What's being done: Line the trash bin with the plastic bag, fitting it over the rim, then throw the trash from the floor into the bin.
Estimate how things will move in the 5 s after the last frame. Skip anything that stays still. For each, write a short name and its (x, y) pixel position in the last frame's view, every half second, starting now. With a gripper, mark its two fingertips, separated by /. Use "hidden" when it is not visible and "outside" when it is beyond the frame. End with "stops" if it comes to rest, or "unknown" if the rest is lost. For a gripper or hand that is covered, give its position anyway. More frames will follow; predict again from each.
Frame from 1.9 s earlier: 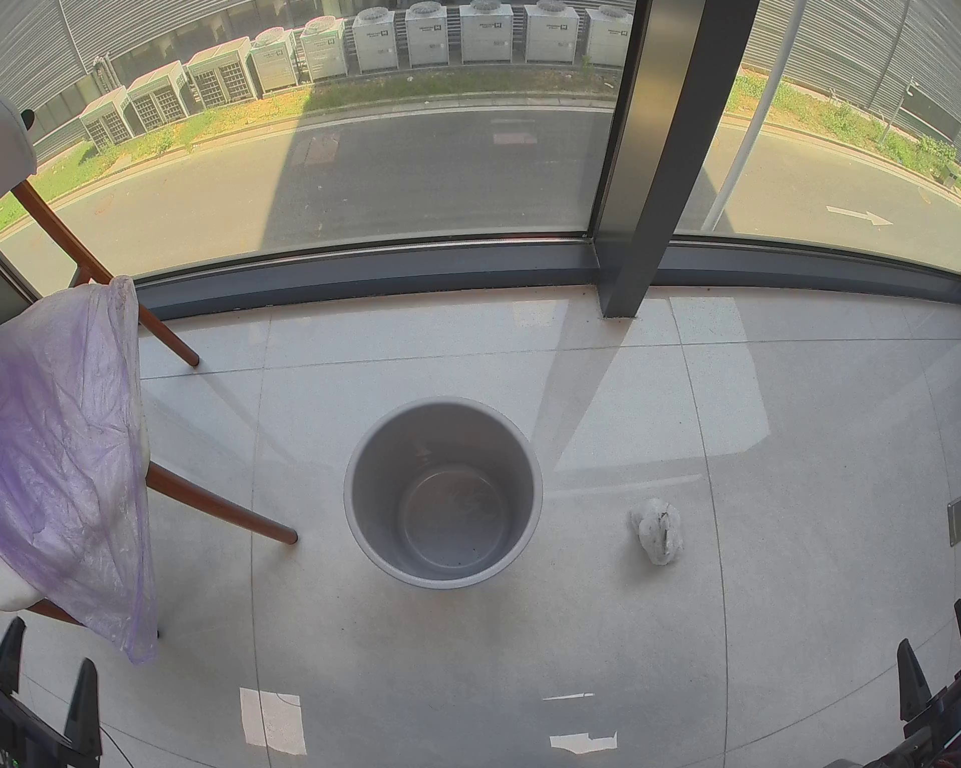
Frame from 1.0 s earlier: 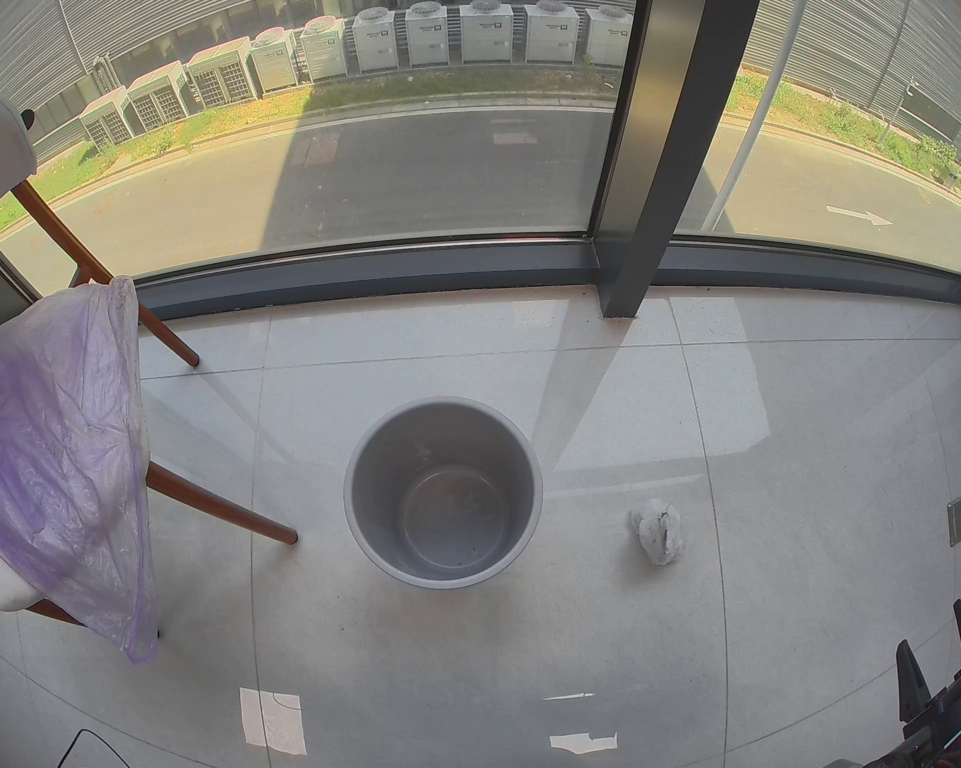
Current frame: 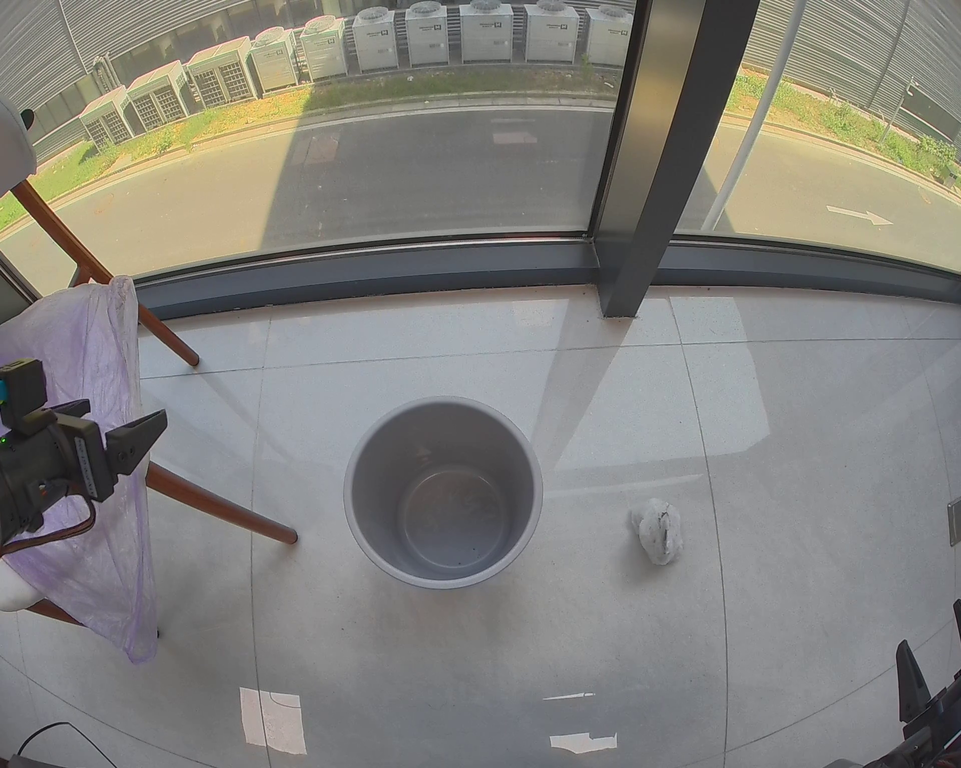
purple plastic bag: (75, 457) (75, 457) (75, 457) (75, 457) (78, 461) (75, 454) (70, 444) (64, 422) (109, 398) (249, 390) (393, 382)
robot's left gripper: (86, 406)/(159, 416) (99, 377)/(173, 378) (106, 387)/(180, 391) (97, 389)/(171, 396) (103, 399)/(156, 406) (123, 408)/(128, 409) (68, 364)/(72, 364) (12, 288)/(15, 287) (66, 223)/(68, 222) (278, 208)/(280, 209) (448, 253)/(452, 255)

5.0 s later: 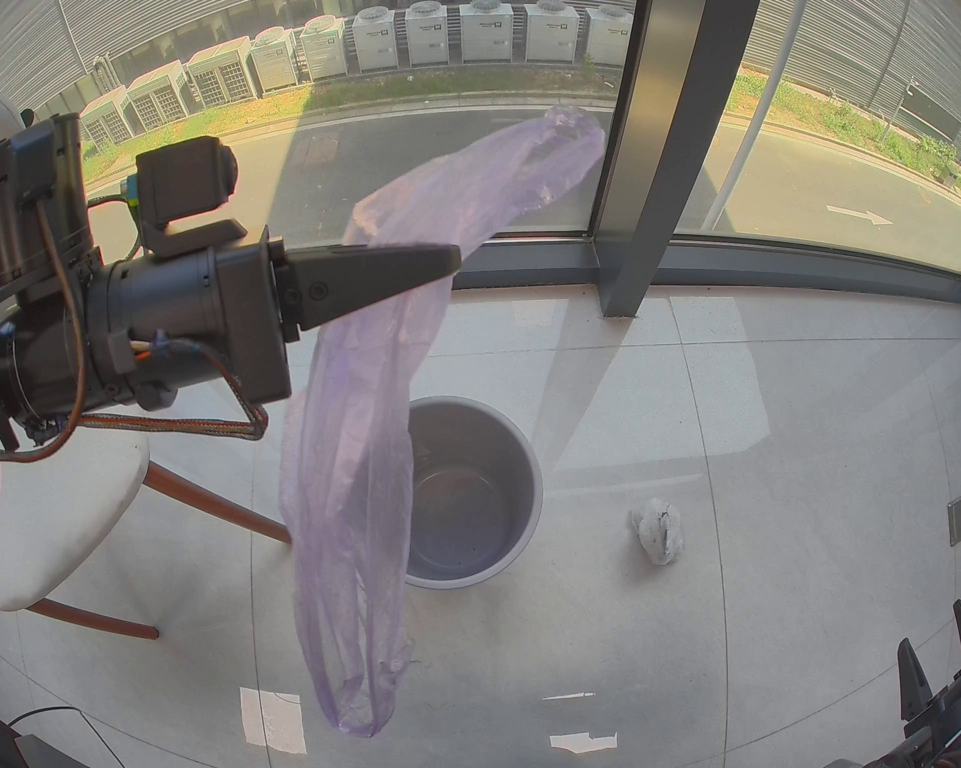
purple plastic bag: (393, 382) (451, 417) (383, 447) (331, 491) (339, 475) (364, 471) (423, 512) (414, 491) (417, 509) (419, 536) (414, 549)
robot's left gripper: (448, 253)/(452, 255) (437, 323)/(441, 324) (317, 386)/(320, 389) (269, 447)/(271, 450) (335, 421)/(338, 423) (386, 271)/(390, 271) (429, 440)/(433, 442) (413, 327)/(418, 329) (422, 407)/(426, 411) (420, 453)/(424, 457) (412, 490)/(415, 495)
robot's right gripper: (905, 643)/(956, 608) (905, 643)/(955, 608) (905, 644)/(956, 608) (904, 644)/(955, 608) (904, 644)/(955, 608) (904, 645)/(955, 608) (904, 645)/(955, 608) (904, 644)/(955, 608) (923, 629)/outside (952, 503)/(954, 489) (699, 445)/(748, 458)

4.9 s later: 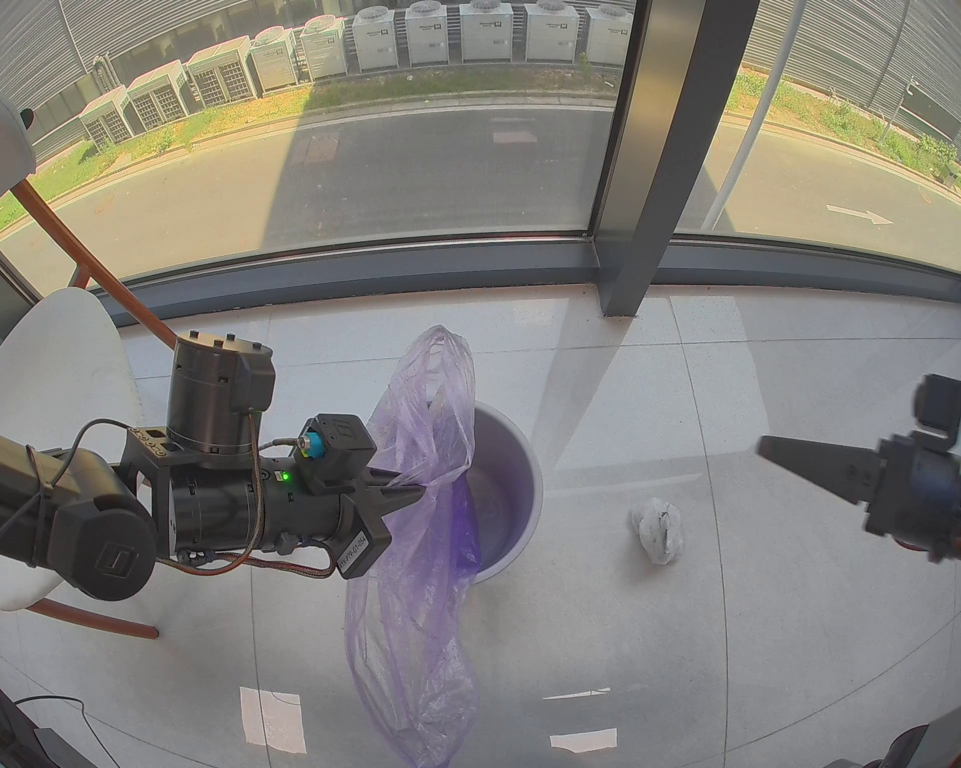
purple plastic bag: (414, 549) (413, 550) (413, 551) (413, 546) (432, 525) (435, 520) (438, 515) (441, 510) (443, 519) (445, 527) (447, 536)
robot's left gripper: (414, 484)/(418, 489) (409, 495)/(413, 500) (408, 490)/(412, 496) (406, 493)/(410, 497) (388, 416)/(459, 481) (358, 478)/(431, 547) (330, 473)/(403, 535) (343, 441)/(410, 489) (369, 514)/(372, 516) (350, 560)/(353, 563) (349, 511)/(352, 514)
robot's right gripper: (767, 448)/(800, 459) (496, 436)/(574, 443) (426, 426)/(492, 431) (452, 410)/(455, 411) (512, 377)/(515, 377) (536, 369)/(539, 369) (556, 372)/(559, 372) (553, 372)/(556, 372) (558, 416)/(560, 415) (579, 484)/(581, 483) (594, 451)/(610, 443)

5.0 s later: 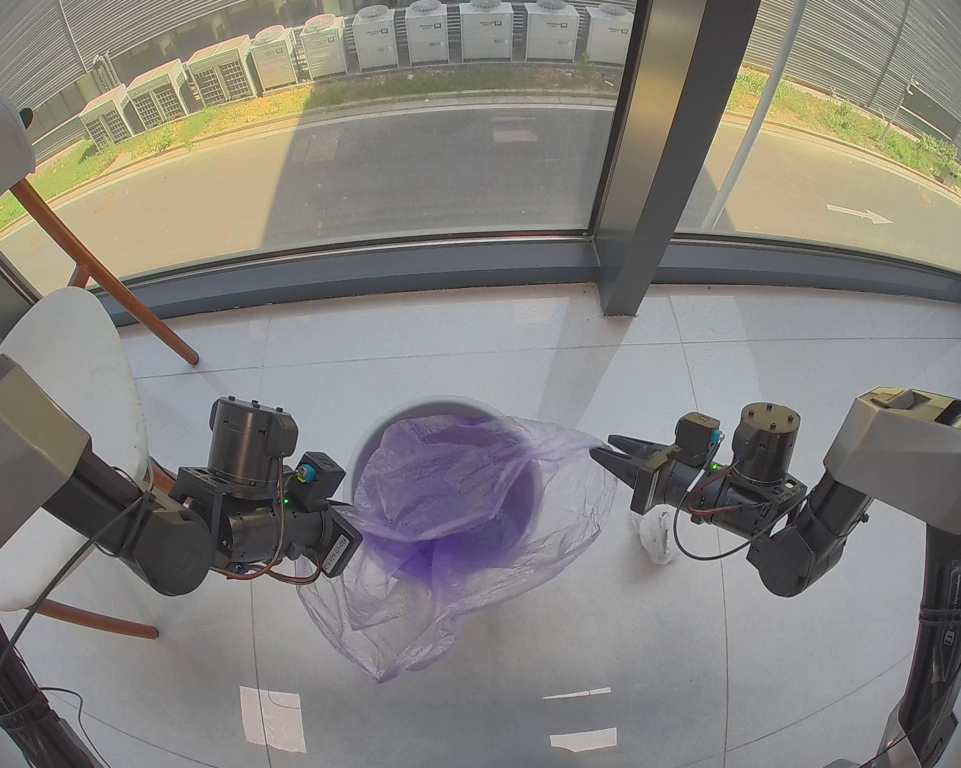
purple plastic bag: (447, 536) (450, 528) (451, 529) (449, 531) (447, 538) (444, 547) (443, 550) (439, 530) (436, 512) (446, 524) (454, 529)
robot's left gripper: (349, 511)/(352, 514) (354, 492)/(358, 494) (357, 490)/(360, 493) (356, 494)/(360, 497) (354, 499)/(357, 502) (324, 552)/(327, 555) (295, 526)/(297, 529) (293, 523)/(295, 526) (282, 488)/(285, 491) (291, 503)/(293, 506) (300, 491)/(319, 509)
robot's right gripper: (594, 451)/(610, 443) (577, 488)/(625, 498) (573, 546)/(626, 583) (522, 520)/(574, 561) (534, 564)/(537, 565) (549, 608)/(552, 607) (580, 598)/(582, 597) (585, 559)/(587, 557) (600, 496)/(603, 495) (562, 565)/(603, 547) (551, 586)/(606, 571)

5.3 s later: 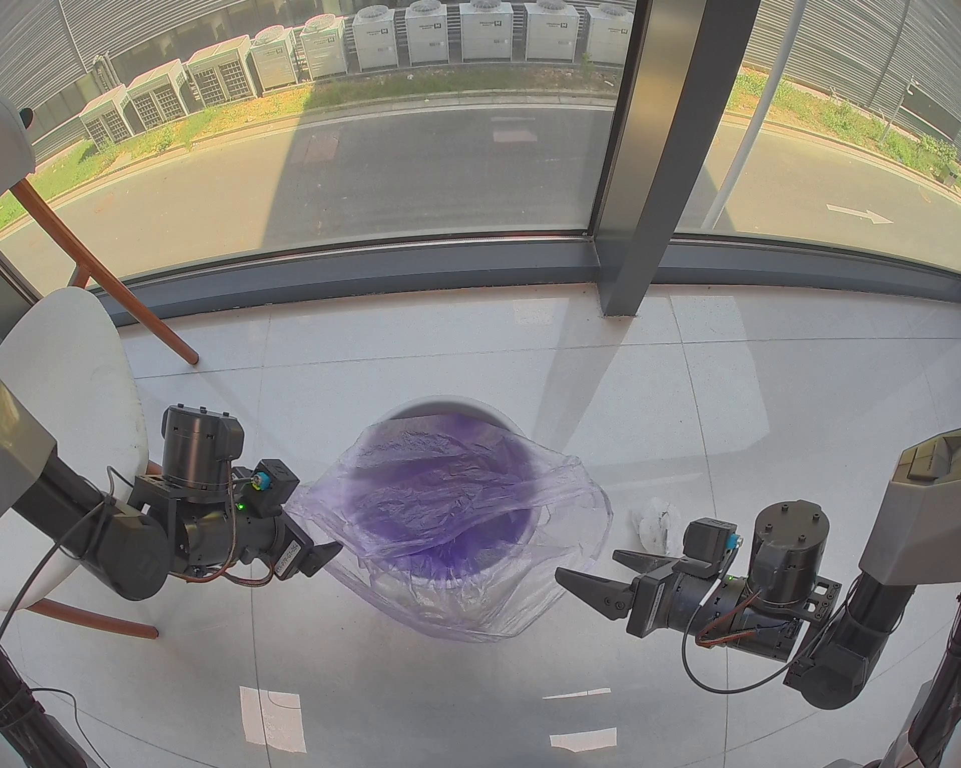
purple plastic bag: (452, 525) (452, 526) (451, 532) (450, 543) (445, 563) (440, 584) (438, 591) (441, 587) (446, 579) (449, 574) (454, 566)
robot's left gripper: (275, 485)/(334, 543) (273, 464)/(338, 526) (282, 444)/(353, 502) (272, 407)/(346, 461) (307, 454)/(393, 491) (333, 495)/(418, 533) (354, 458)/(441, 443) (337, 551)/(417, 490) (367, 630)/(437, 550) (387, 621)/(447, 544) (369, 529)/(402, 465)
robot's right gripper: (561, 575)/(616, 559) (550, 579)/(606, 560) (516, 582)/(574, 560) (491, 597)/(554, 586) (470, 620)/(534, 615) (454, 595)/(504, 596) (487, 555)/(490, 555) (497, 518)/(500, 518) (503, 481)/(506, 482) (509, 475)/(511, 476) (508, 468)/(510, 469)

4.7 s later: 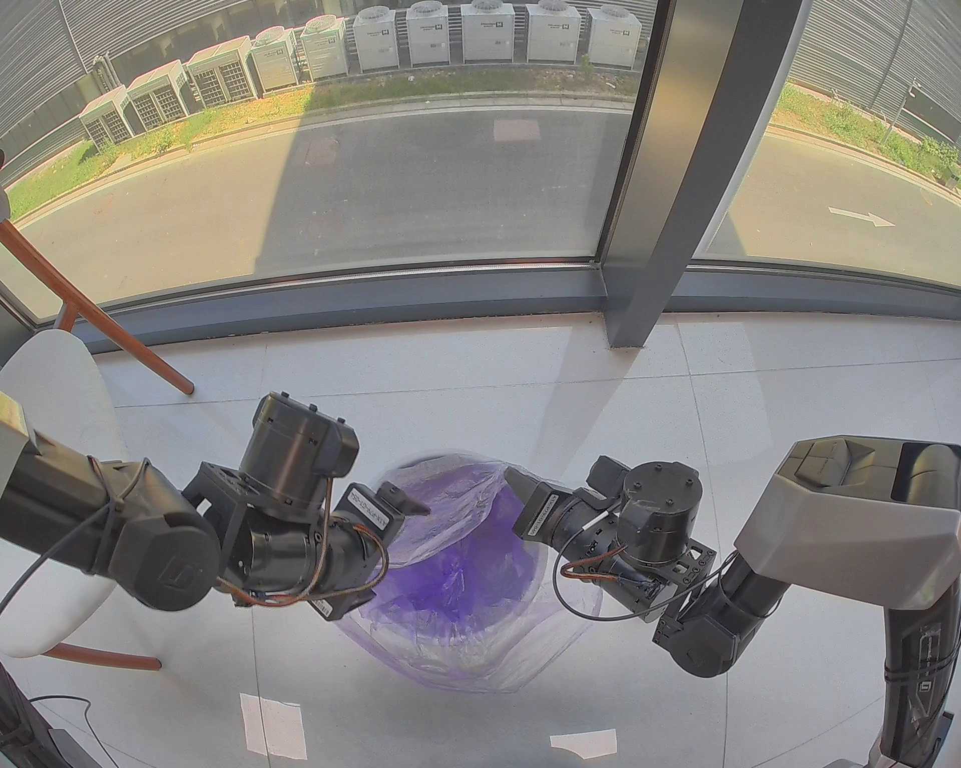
purple plastic bag: (451, 574) (456, 561) (459, 548) (462, 532) (465, 520) (465, 525) (457, 523) (451, 521) stops
robot's left gripper: (371, 591)/(422, 513) (387, 477)/(392, 467) (391, 430)/(393, 426) (380, 419)/(382, 415) (358, 439)/(360, 436) (356, 458)/(357, 454) (338, 462)/(341, 455) (314, 506)/(343, 440) (313, 498)/(333, 426) (315, 439)/(323, 355) (319, 539)/(345, 447)
robot's right gripper: (509, 474)/(512, 475) (511, 453)/(514, 454) (530, 422)/(532, 422) (533, 386)/(536, 387) (547, 390)/(550, 391) (531, 354)/(579, 376) (552, 466)/(602, 491) (547, 554)/(603, 573) (547, 559)/(603, 577) (560, 562)/(619, 581) (561, 534)/(618, 557)

